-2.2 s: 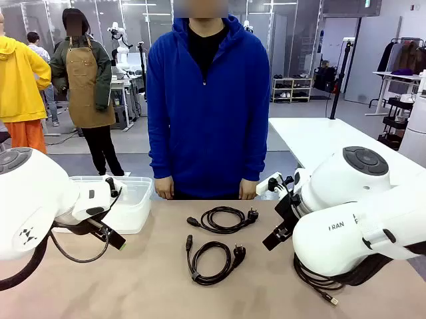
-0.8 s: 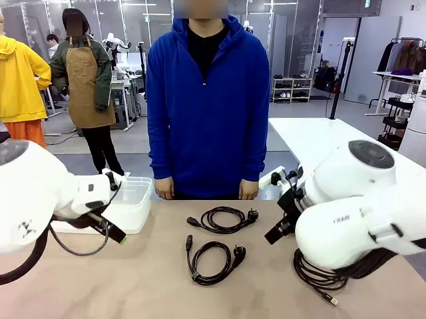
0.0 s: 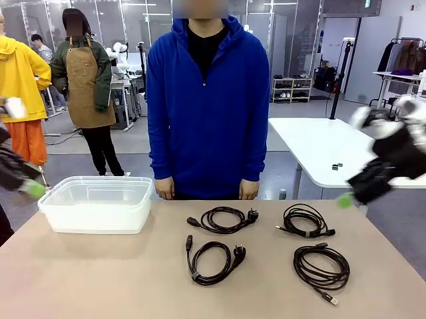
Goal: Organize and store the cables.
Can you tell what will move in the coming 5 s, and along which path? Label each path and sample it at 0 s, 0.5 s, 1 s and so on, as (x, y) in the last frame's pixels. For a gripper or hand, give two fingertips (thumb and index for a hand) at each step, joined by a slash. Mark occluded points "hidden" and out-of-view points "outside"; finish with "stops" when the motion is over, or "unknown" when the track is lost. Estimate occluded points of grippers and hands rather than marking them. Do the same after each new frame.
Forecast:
black power cable: (223, 219) (223, 219) (223, 219) (223, 219) (226, 200) (232, 168) (232, 153) (229, 154) (242, 149) (275, 139) (306, 134)
hand on the left: (174, 196)/(170, 201) (173, 197)/(169, 201) (173, 197)/(169, 201) (176, 192)/(172, 196) (192, 176)/(187, 183) (214, 156)/(209, 168) (224, 150)/(224, 161) (224, 155)/(223, 165) (239, 150)/(237, 160) (276, 138)/(274, 146) (310, 132)/(309, 140)
hand on the right: (240, 197)/(244, 201) (238, 197)/(242, 201) (237, 190)/(240, 195) (236, 204)/(242, 212) (238, 194)/(243, 203) (241, 157)/(242, 166) (241, 142)/(241, 152) (235, 146)/(239, 153) (239, 141)/(245, 146) (265, 132)/(274, 137) (295, 128)/(304, 133)
robot's left gripper: (43, 194)/(41, 178) outside outside outside outside outside (35, 219)/(42, 197) (108, 247)/(106, 224) (182, 268)/(165, 248) (200, 256)/(179, 240) (200, 257)/(178, 241)
robot's right gripper: (348, 187)/(337, 204) outside outside stops

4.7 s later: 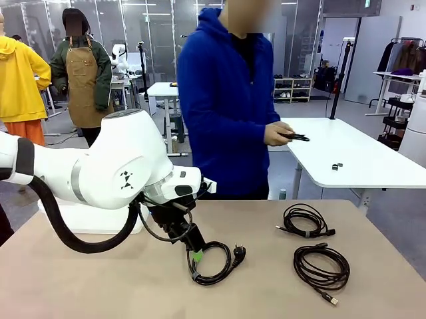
black power cable: (214, 261) (214, 261) (214, 261) (214, 261) (214, 261) (214, 261) (214, 261) (214, 261) (214, 261) (213, 254) (212, 246)
black power cable: (290, 136) (316, 132) (322, 126) (317, 121) (309, 124) (306, 124) (276, 128) (245, 131) (215, 135) stops
grey velcro cable tie: (335, 167) (335, 167) (335, 167) (335, 167) (335, 167) (325, 171) (288, 161) (251, 152) (214, 143) stops
hand on the left: (293, 133)/(291, 141) (322, 132)/(321, 139) (323, 127)/(322, 136) (319, 133)/(319, 144) (335, 165)/(339, 169) (324, 169)/(328, 173) (287, 161)/(290, 165) (249, 152)/(252, 157) (212, 143)/(214, 148) stops
hand on the right: (280, 130)/(290, 134) (305, 126)/(314, 131) (309, 123)/(316, 127) outside outside outside outside outside (219, 138)/(216, 146) (221, 140)/(218, 146) (222, 141)/(220, 146)
robot's left gripper: (199, 257)/(178, 241) (201, 259)/(174, 245) (205, 265)/(171, 257) (205, 271)/(174, 263) (209, 269)/(178, 263) (208, 264)/(175, 271) (209, 262)/(179, 278) (208, 272)/(179, 289) (201, 279)/(185, 288) (196, 281)/(191, 283) (196, 278)/(191, 281)

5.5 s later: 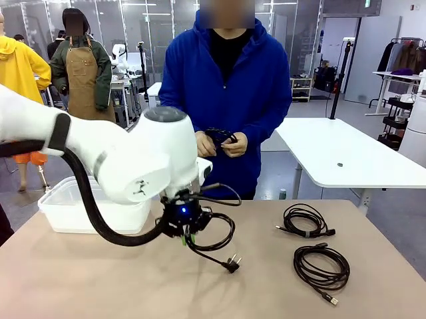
black power cable: (211, 239) (192, 217) (173, 196) (148, 176) (97, 158) (97, 158) (94, 173) (92, 187) (91, 198) (93, 204) (96, 213)
black power cable: (220, 137) (213, 137) (206, 138) (199, 139) (193, 141) (190, 140) (191, 137) (193, 135) stops
grey velcro cable tie: (217, 146) (207, 142) (197, 138) (188, 135) (185, 134) (184, 135) (187, 131) (189, 128) stops
hand on the left: (214, 146)/(216, 153) (205, 142)/(208, 149) (196, 139)/(200, 146) (187, 137)/(193, 143) (183, 136)/(189, 142) (180, 136)/(184, 143) (183, 132)/(188, 140) (186, 128)/(192, 136) (188, 125)/(194, 134) stops
hand on the right: (224, 142)/(222, 146) (217, 138)/(215, 145) (210, 135)/(208, 144) (203, 132)/(201, 143) (197, 134)/(192, 142) (187, 137)/(188, 142) (189, 133)/(191, 138) (192, 128)/(193, 134) (193, 125)/(195, 131) (192, 123)/(195, 128) (192, 121)/(194, 126)
robot's left gripper: (192, 238)/(186, 240) (190, 234)/(184, 235) (180, 210)/(173, 211) (123, 165)/(117, 165) (72, 145)/(67, 144) (73, 145)/(68, 144) (74, 152)/(69, 151) (75, 165)/(70, 164) (72, 196)/(68, 195) (76, 208)/(71, 207) (83, 203)/(64, 199)

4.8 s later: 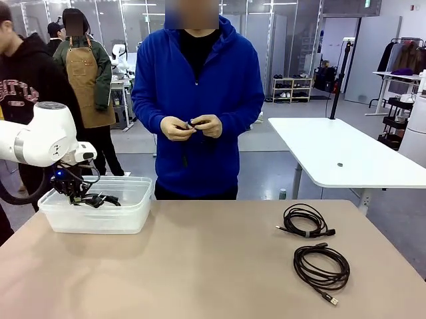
black power cable: (94, 207) (97, 214) stops
black power cable: (196, 135) (197, 136) (197, 138) (196, 141) (197, 143) (199, 144) (201, 144) (203, 147) (208, 152) (214, 161) (216, 176)
grey velcro cable tie: (189, 124) (191, 125) (191, 128) (190, 133) (192, 135) (196, 136) (200, 139) (202, 143) (207, 149) (217, 162) (225, 184)
hand on the left: (187, 125)/(195, 131) (190, 126)/(195, 132) (190, 128)/(194, 134) (189, 134)/(194, 140) (190, 136)/(195, 143) (195, 137)/(198, 143) (199, 138)/(199, 143) (201, 142)/(201, 148) (204, 149)/(205, 156) (209, 156)/(210, 165) (210, 171)/(209, 178)
hand on the right: (192, 122)/(195, 127) (193, 123)/(195, 128) (193, 128)/(196, 134) (193, 135)/(195, 142) (195, 138)/(197, 144) (199, 139)/(199, 145) (202, 138)/(200, 145) (204, 140)/(202, 149) (212, 145)/(210, 155) (224, 154)/(224, 163) (224, 174)/(229, 181)
robot's left gripper: (79, 204)/(68, 201) (84, 202)/(62, 197) (83, 196)/(60, 191) (84, 197)/(61, 193) (84, 197)/(60, 193) (85, 195)/(63, 191) (67, 158)/(52, 151) (7, 187)/outside outside stops

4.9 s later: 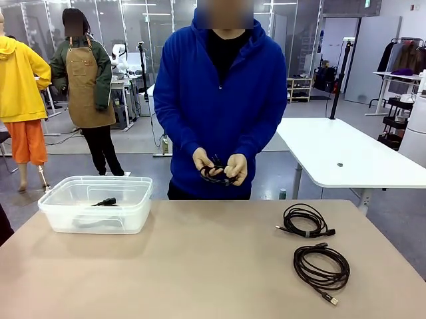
black power cable: (218, 173) (208, 190) (217, 195) (222, 221) (227, 246) (230, 262) stops
grey velcro cable tie: (226, 181) (220, 197) (235, 196) (243, 221) (251, 246) (256, 261) stops
hand on the left: (213, 165)/(210, 173) (200, 192)/(204, 194) (213, 189)/(208, 205) (210, 203)/(204, 219) (207, 217)/(200, 232) (208, 213)/(201, 224) (209, 196)/(204, 202) (204, 200)/(199, 205) (197, 198)/(193, 203) (201, 189)/(198, 194) (209, 178)/(205, 183)
hand on the right: (226, 171)/(230, 177) (218, 188)/(225, 195) (220, 193)/(234, 194) (233, 188)/(242, 190) (246, 182)/(251, 185) (265, 183)/(266, 188) (277, 187)/(279, 192) (275, 185)/(277, 190) (279, 190)/(281, 195) (298, 208)/(304, 213) (319, 230)/(331, 234)
robot's right gripper: outside outside outside outside outside outside (403, 188)/(397, 207) (338, 195)/(329, 214) (305, 203)/(294, 224) (288, 226)/(274, 247) (290, 232)/(274, 251)

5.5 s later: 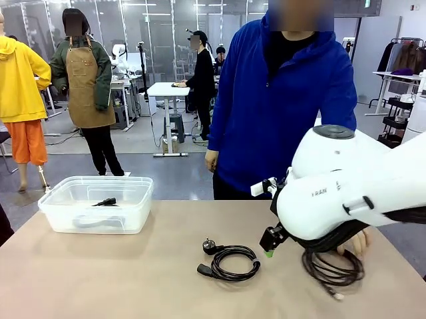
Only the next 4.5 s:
black power cable: (230, 262) (230, 262) (230, 262) (231, 263) (235, 265) (237, 266) (236, 265) (231, 257) (207, 239) (160, 223)
black USB cable: (333, 269) hidden (256, 162) (236, 156) (224, 149) (217, 143) (228, 144) (233, 140) (236, 138) hidden
grey velcro cable tie: (256, 261) (256, 261) (256, 261) (257, 261) (260, 260) (263, 260) (263, 258) (258, 245) (232, 223) (184, 205)
hand on the left: (216, 167)/(212, 172) (201, 181)/(197, 185) (179, 192)/(176, 196) (183, 180)/(180, 186) (197, 156)/(194, 164) (214, 138)/(210, 147) (233, 139)/(229, 147) (236, 132)/(233, 143) (231, 133)/(232, 143) outside
hand on the right: (341, 252)/(358, 255) outside (264, 140)/(272, 143) (248, 138)/(253, 144) (238, 138)/(240, 145) (233, 139)/(231, 148) (242, 145)/(239, 153) (243, 144)/(238, 155) outside outside
robot's right gripper: (293, 242)/(267, 255) (283, 246)/(254, 254) (275, 255)/(245, 259) (263, 269)/(252, 271) (264, 269)/(252, 271) (264, 267)/(260, 267) (264, 267)/(260, 267) (261, 251)/(257, 250) (234, 231)/(230, 230) (176, 210)/(171, 210)

